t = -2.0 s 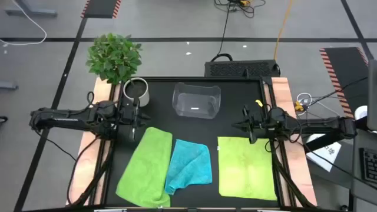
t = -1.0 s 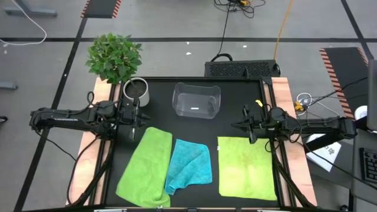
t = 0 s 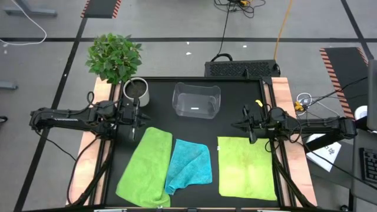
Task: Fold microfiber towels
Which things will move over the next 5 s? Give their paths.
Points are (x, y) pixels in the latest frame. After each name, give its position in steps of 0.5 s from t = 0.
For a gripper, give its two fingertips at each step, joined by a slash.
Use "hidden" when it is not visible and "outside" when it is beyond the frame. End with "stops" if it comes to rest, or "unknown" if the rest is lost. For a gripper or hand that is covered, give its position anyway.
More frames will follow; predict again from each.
left gripper: (151, 118)/(151, 119) (151, 118)/(151, 119) (151, 118)/(151, 119) (151, 118)/(151, 119) (151, 118)/(151, 119) (151, 118)/(151, 119) (151, 118)/(151, 119) (151, 117)/(151, 118) (152, 117)/(152, 118) (158, 124)/(158, 125) (163, 135)/(163, 136)
right gripper: (230, 124)/(230, 125) (230, 124)/(230, 125) (230, 124)/(230, 125) (230, 124)/(230, 125) (230, 124)/(230, 125) (230, 124)/(230, 125) (231, 124)/(231, 125) (232, 123)/(232, 124) (232, 123)/(232, 124) (229, 127)/(229, 128) (222, 140)/(222, 141)

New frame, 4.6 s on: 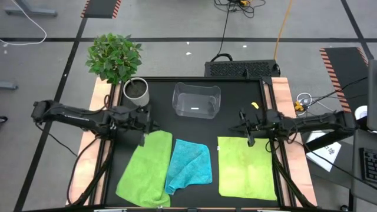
left gripper: (160, 126)/(160, 127) (164, 137)/(164, 138) (168, 149)/(168, 151) (167, 164)/(165, 169) (166, 173)/(162, 184) (168, 177)/(164, 188) (170, 181)/(167, 193) (172, 183)/(169, 194) (173, 178)/(171, 186) (174, 173)/(173, 178) (176, 166)/(176, 168)
right gripper: (229, 128)/(229, 130) (220, 142)/(220, 144) (213, 154)/(214, 155) (212, 154)/(213, 155) (212, 154)/(213, 155) (212, 154)/(213, 155) (212, 154)/(213, 155) (212, 155)/(213, 156) (214, 158)/(215, 160) (216, 161)/(217, 164) (217, 164)/(218, 169)

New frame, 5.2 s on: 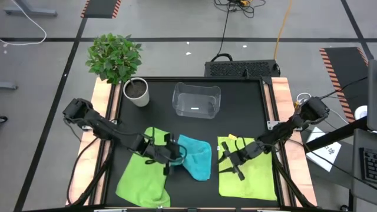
blue microfiber towel: (194, 156) (195, 152) (196, 152) (194, 150) (193, 148) (193, 145) (193, 143) (194, 143) (194, 140) (197, 134) (199, 129)
left gripper: (178, 160)/(178, 162) (181, 152)/(181, 154) (186, 145)/(185, 148) (188, 143)/(187, 145) (190, 140)/(189, 142) (191, 136)/(190, 138) (190, 138)/(190, 140) (191, 136)/(190, 138) (193, 130)/(192, 131) (194, 127)/(194, 128) (196, 124)/(195, 125)
right gripper: (216, 164)/(219, 173) (202, 173)/(209, 183) (200, 166)/(204, 177) (198, 163)/(201, 174) (196, 159)/(197, 171) (194, 153)/(193, 166) (194, 149)/(192, 159) (195, 152)/(194, 158) (198, 152)/(196, 158) (201, 142)/(197, 151) (204, 132)/(199, 143)

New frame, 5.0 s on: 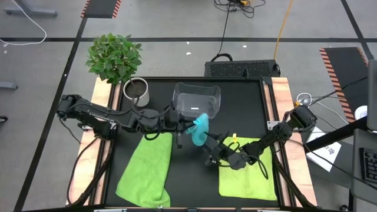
blue microfiber towel: (199, 129) (199, 136) (199, 130) (199, 125) (200, 132) (201, 143) (202, 151) stops
left gripper: (196, 124)/(195, 125) (192, 126)/(192, 128) (187, 120)/(187, 121) (184, 118)/(184, 119) (186, 137)/(186, 139) (187, 155)/(186, 158) (186, 162)/(184, 166) (186, 150)/(183, 157) (186, 138)/(181, 147) (186, 134)/(181, 145) (185, 138)/(182, 143)
right gripper: (204, 132)/(199, 143) (212, 138)/(210, 142) (219, 130)/(218, 132) (221, 123)/(220, 125) (221, 127)/(220, 130) (220, 133)/(220, 140) (219, 138)/(219, 150) (218, 138)/(218, 150) (218, 138)/(217, 151) (216, 139)/(215, 152) (215, 139)/(214, 151)

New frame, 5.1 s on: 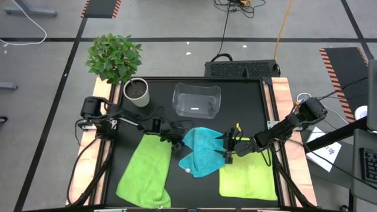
blue microfiber towel: (204, 152) (204, 152) (201, 151) (198, 148) (197, 147) stops
left gripper: (185, 138)/(183, 143) (185, 141)/(184, 143) (177, 136)/(176, 138) (173, 130)/(172, 132) (173, 127)/(172, 134) (173, 130)/(171, 141) (175, 150)/(173, 162) (173, 158)/(170, 168) (175, 163)/(173, 167) (173, 163)/(172, 166) (171, 163)/(171, 165)

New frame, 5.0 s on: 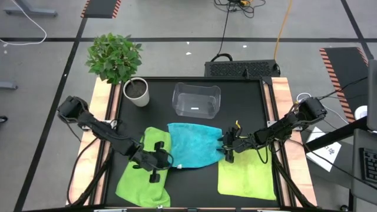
blue microfiber towel: (196, 145) (196, 143) (197, 141) (199, 139) (200, 139) (201, 139) (200, 139) (200, 140) (199, 154) (194, 179) (195, 156)
left gripper: (171, 163)/(171, 165) (175, 155)/(174, 157) (178, 147)/(177, 149) (181, 138)/(180, 140) (181, 135)/(180, 137) (182, 133)/(181, 134) (182, 133)/(181, 135) (180, 132)/(180, 134) (170, 145)/(170, 147) (168, 163)/(168, 165) (169, 143)/(169, 145)
right gripper: (217, 140)/(216, 150) (214, 147)/(215, 157) (210, 154)/(215, 165) (210, 153)/(213, 164) (213, 150)/(214, 161) (214, 148)/(214, 159) (211, 150)/(211, 156) (209, 150)/(210, 152) (219, 159)/(220, 160) (224, 171)/(226, 173) (221, 157)/(223, 158)

